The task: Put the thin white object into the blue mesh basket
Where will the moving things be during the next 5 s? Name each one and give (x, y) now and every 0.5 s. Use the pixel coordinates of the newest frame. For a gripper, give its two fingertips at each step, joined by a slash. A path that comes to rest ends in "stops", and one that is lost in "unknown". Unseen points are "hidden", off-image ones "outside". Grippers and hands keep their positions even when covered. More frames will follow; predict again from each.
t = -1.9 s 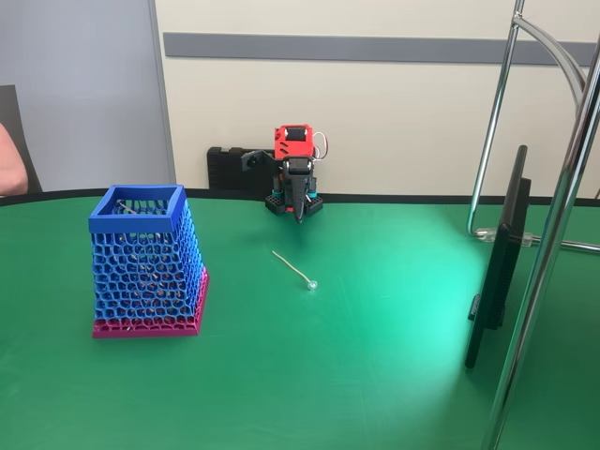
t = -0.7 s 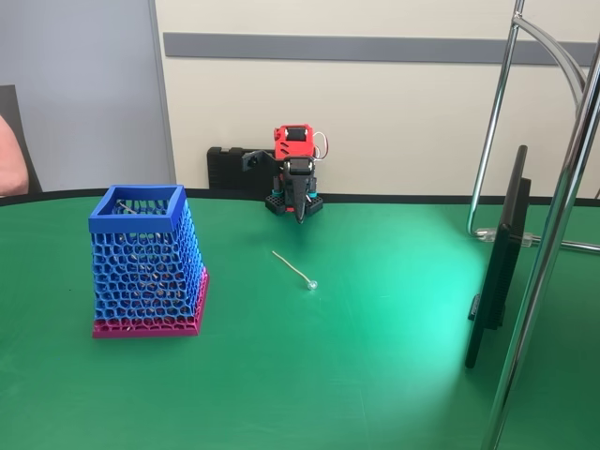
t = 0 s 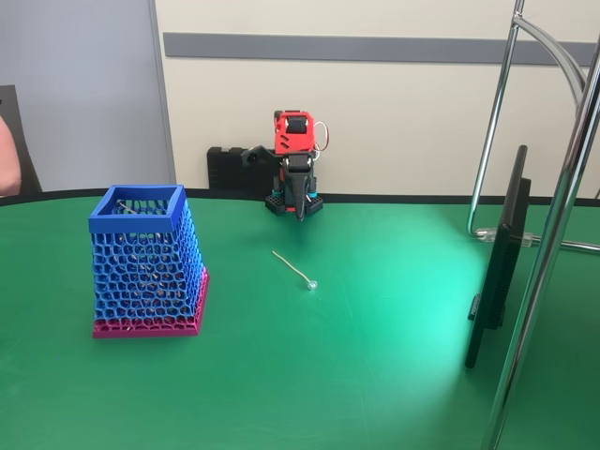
gripper: (300, 222)/(300, 222) (295, 220)/(295, 220) (285, 224)/(285, 224) (286, 244)/(286, 244) (298, 261)/(289, 263) (308, 272)/(298, 275) (310, 281)/(298, 284) (311, 284)/(298, 288) (311, 286)/(298, 290) (311, 287)/(301, 290) (311, 286)/(307, 287)

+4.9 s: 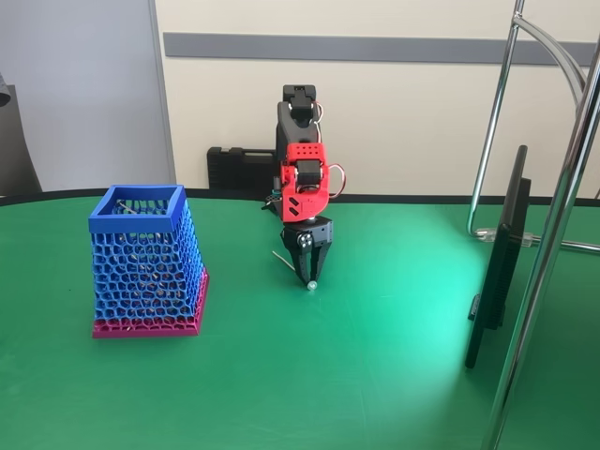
thin white stick with round head: (295, 270) (291, 272) (293, 262) (291, 213) (211, 157) (177, 171) (142, 185) (145, 194) (148, 203) stops
gripper: (311, 286)/(307, 287) (311, 286)/(309, 286) (318, 272)/(317, 272) (328, 217)/(328, 217) (242, 151)/(242, 150) (185, 156)/(184, 155) (147, 167)/(145, 165) (145, 188)/(133, 180) (146, 174)/(130, 160) (188, 157)/(172, 140) (256, 165)/(248, 147)

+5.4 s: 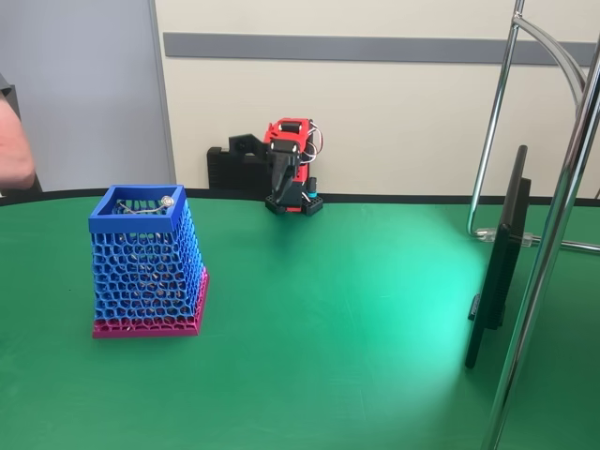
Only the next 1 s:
gripper: (275, 201)/(274, 189) (281, 218)/(281, 218) (282, 225)/(282, 225)

